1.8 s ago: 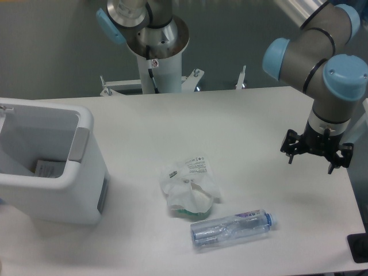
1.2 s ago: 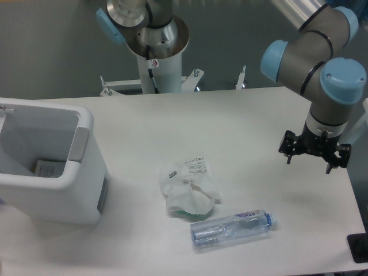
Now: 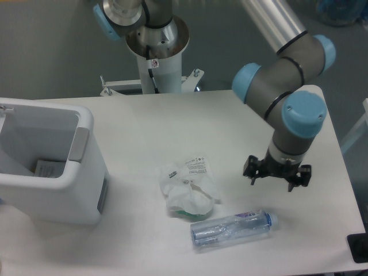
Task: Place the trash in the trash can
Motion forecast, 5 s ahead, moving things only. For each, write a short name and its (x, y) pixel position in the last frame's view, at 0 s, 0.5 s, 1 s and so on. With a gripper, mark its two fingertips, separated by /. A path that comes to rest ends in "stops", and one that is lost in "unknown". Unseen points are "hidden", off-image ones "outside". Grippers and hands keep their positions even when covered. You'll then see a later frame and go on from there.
white plastic bag with green stripe: (190, 187) (190, 187) (190, 187) (190, 187) (190, 187) (192, 185) (194, 182) stops
gripper: (289, 188)/(255, 182) (258, 200)/(224, 194) (227, 203)/(194, 196) (216, 203)/(184, 201) (207, 206)/(176, 206) (201, 210)/(188, 210) (191, 208)/(191, 208) (190, 200)/(190, 200) (194, 200)/(188, 199) (205, 207)/(182, 204) (207, 213)/(184, 209)

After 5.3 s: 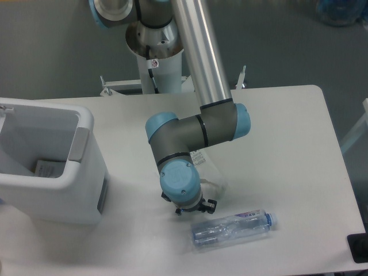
white plastic bag with green stripe: (196, 180) (196, 177) (196, 174) (196, 174) (191, 175) (190, 175) (190, 175) (195, 175) (200, 179) (194, 185) (137, 156)
gripper: (205, 211)/(182, 205) (199, 198)/(180, 191) (187, 193)/(187, 193) (185, 184)/(185, 184) (226, 184)/(202, 179) (246, 187)/(222, 182) (231, 188)/(218, 185) (219, 183)/(219, 183) (230, 177)/(230, 177) (206, 151)/(206, 151) (163, 118)/(163, 118)

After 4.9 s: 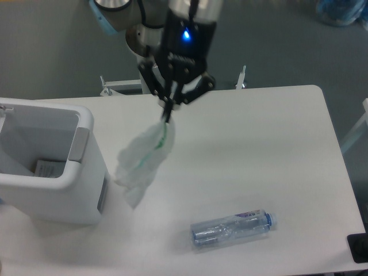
white plastic bag with green stripe: (144, 161) (78, 121) (39, 118) (32, 138) (49, 179) hidden hidden hidden hidden hidden hidden
gripper: (170, 124)/(170, 124) (104, 77)/(104, 77) (32, 64)/(32, 64) (36, 93)/(30, 89) (70, 106)/(25, 78) (196, 155)/(154, 138) (245, 207)/(206, 195) (246, 237)/(209, 223) (238, 242)/(206, 222) (221, 235)/(196, 211) (216, 239)/(193, 215)

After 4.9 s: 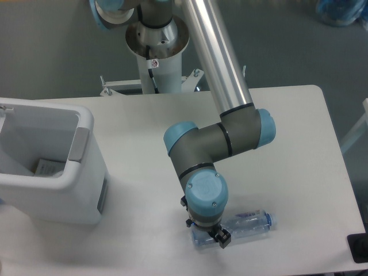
clear plastic bottle: (232, 228) (232, 228) (232, 226) (233, 220) (235, 221) (243, 220) (207, 218) (152, 192) (87, 147) (37, 116) (28, 126)
gripper: (217, 238)/(194, 214) (214, 243)/(192, 219) (209, 247)/(187, 222) (214, 246)/(193, 221) (214, 246)/(202, 231) (227, 248)/(211, 235) (215, 241)/(194, 228) (145, 216)/(119, 197) (68, 157)/(45, 128) (16, 102)/outside outside

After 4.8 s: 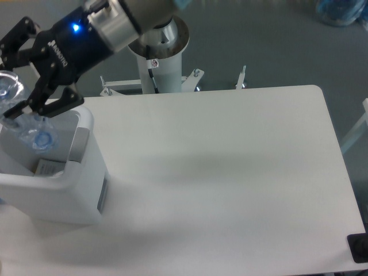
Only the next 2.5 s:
clear plastic bottle: (23, 113) (38, 152) (42, 148) stops
gripper: (5, 114)/outside (8, 136)/outside (34, 120)/(1, 72) (227, 158)/(185, 125) (276, 193)/(239, 175) (299, 176)/(262, 165)

